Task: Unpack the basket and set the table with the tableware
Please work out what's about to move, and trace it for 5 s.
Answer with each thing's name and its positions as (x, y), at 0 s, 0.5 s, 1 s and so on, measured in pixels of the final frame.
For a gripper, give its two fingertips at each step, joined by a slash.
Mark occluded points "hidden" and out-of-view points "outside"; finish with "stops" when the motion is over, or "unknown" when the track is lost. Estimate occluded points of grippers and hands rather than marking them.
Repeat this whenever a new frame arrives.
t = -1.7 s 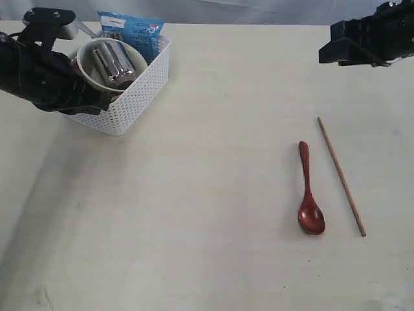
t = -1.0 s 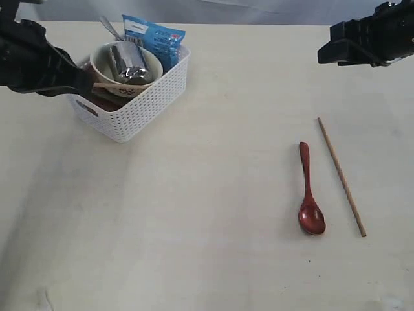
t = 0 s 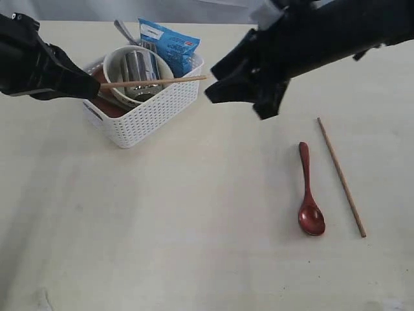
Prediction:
wooden chopstick: (137, 83) (141, 84) (145, 90) (149, 98) (208, 76) (317, 94) (378, 142) (361, 163) (356, 165) (354, 167) (353, 168)
wooden chopstick: (342, 177) (342, 177) (342, 177) (342, 177) (342, 177) (342, 177) (342, 177) (342, 177) (342, 177) (342, 177) (332, 176)
robot's left gripper: (95, 91)/(97, 92) (97, 91)/(99, 91) (100, 91)/(102, 92) (105, 94)/(107, 95) (83, 55)/(121, 67) (55, 8)/(105, 17) (55, 8)/(105, 17) (55, 8)/(105, 17) (55, 7)/(105, 18) (56, 8)/(105, 19) (57, 10)/(106, 22)
robot's right gripper: (212, 96)/(218, 74) (140, 97)/(144, 53) (135, 97)/(139, 53) (139, 108)/(143, 82) (151, 91)/(152, 88) (363, 67)/(366, 68) (365, 136)/(368, 137) (345, 151)/(348, 151) (344, 154)/(347, 154) (344, 154)/(347, 154) (335, 154)/(356, 155)

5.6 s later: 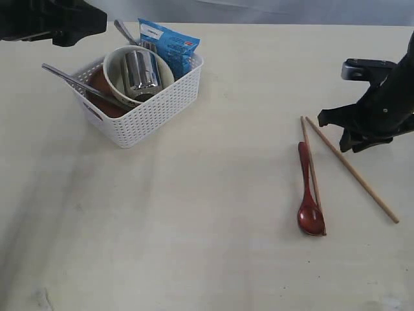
wooden chopstick: (352, 170) (348, 171) (343, 172) (334, 174) (333, 176) (327, 177) stops
robot's left gripper: (57, 10)/(107, 22) (57, 10)/(107, 22) (57, 10)/(107, 22) (58, 12)/(107, 24) (60, 14)/(109, 27) (61, 17)/(110, 29) (64, 27)/(111, 40) (75, 18)/(120, 27) (100, 17)/(139, 11) (107, 33)/(135, 27) (120, 25)/(121, 25)
robot's right gripper: (341, 148)/(353, 148) (360, 161)/(360, 161) (343, 176)/(343, 176) (341, 160)/(341, 160) (333, 159)/(333, 159) (328, 168)/(328, 168) (361, 73)/(361, 73) (362, 58)/(362, 58) stops

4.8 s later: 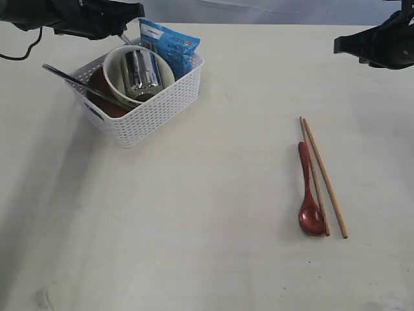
silver fork: (138, 51) (136, 48) (135, 48) (135, 52) (136, 51) (135, 46) (131, 31) (130, 12) (129, 5) (124, 19) (131, 40)
silver table knife: (92, 90) (88, 91) stops
white perforated basket: (136, 96) (132, 94) (131, 94) stops
white bowl: (138, 76) (134, 76) (134, 76) (136, 76) (136, 76) (133, 76) (128, 76) (130, 75) (135, 74) stops
shiny steel cup: (142, 74) (137, 73) (137, 73) (139, 73) (139, 73) (136, 73) (131, 73) (132, 72) (138, 71) stops
robot's left gripper: (114, 29)/(127, 26) (120, 23)/(121, 23) outside outside (111, 31)/(134, 27) (120, 23)/(123, 22) outside outside outside outside outside
robot's right gripper: (362, 58)/(362, 58) (362, 58)/(362, 58) (362, 57)/(362, 57) (362, 57)/(362, 57) (362, 57)/(362, 57) (362, 57)/(362, 57) (362, 57)/(362, 57) (362, 57)/(362, 57) (362, 56)/(362, 56) (309, 63)/(309, 63) (215, 69)/(237, 58)

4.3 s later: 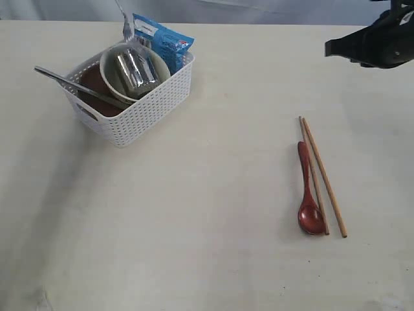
silver fork: (122, 10) (129, 31) (135, 52) (143, 68) (152, 64) (160, 60) (159, 125) (158, 191) (171, 202) (176, 198) (173, 200)
robot's left gripper: outside outside outside outside outside outside outside outside (85, 0)/(127, 6) stops
robot's right gripper: (351, 56)/(351, 56) (259, 71)/(259, 71) (149, 65)/(185, 42) (135, 52)/(173, 33) (143, 48)/(158, 41) (146, 47)/(153, 44) (160, 66)/(164, 65) (151, 185)/(155, 186) (164, 188)/(168, 188) (166, 184)/(177, 185) (164, 165)/(191, 168)

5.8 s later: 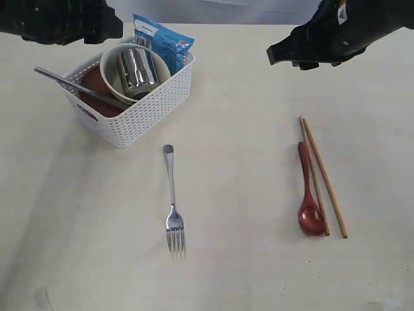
robot's left gripper: (79, 28)/(124, 30) (37, 51)/(80, 44) (12, 74)/(54, 61) (30, 70)/(55, 63) (34, 66)/(51, 60) (38, 74)/(70, 61) (40, 67)/(73, 53) (36, 76)/(65, 54) (33, 81)/(54, 52) (41, 70)/(51, 54) (45, 74)/(53, 61)
robot's right gripper: (291, 61)/(320, 52) (295, 50)/(324, 40) (290, 52)/(319, 43) stops

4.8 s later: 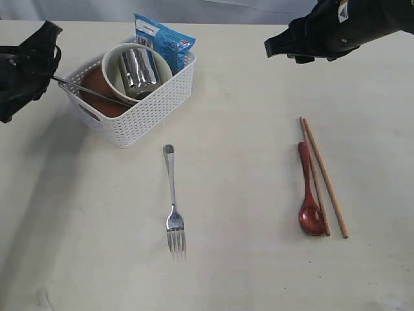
silver table knife: (89, 91) (89, 88) (87, 80) (82, 67) (76, 63) (76, 61) (85, 51) (94, 43) (97, 54) (114, 64) (135, 78)
robot's left gripper: (45, 77)/(53, 63) (48, 68)/(50, 66) (45, 43)/(46, 41) (29, 1)/outside outside outside outside outside outside outside outside
robot's right gripper: (288, 51)/(316, 43) (288, 51)/(316, 43) (288, 51)/(316, 43) (288, 51)/(316, 43) (288, 51)/(316, 43) (288, 51)/(316, 43) (281, 42)/(310, 34) (151, 15)/outside (106, 25)/(143, 6) (93, 31)/(129, 16) (100, 28)/(139, 16)

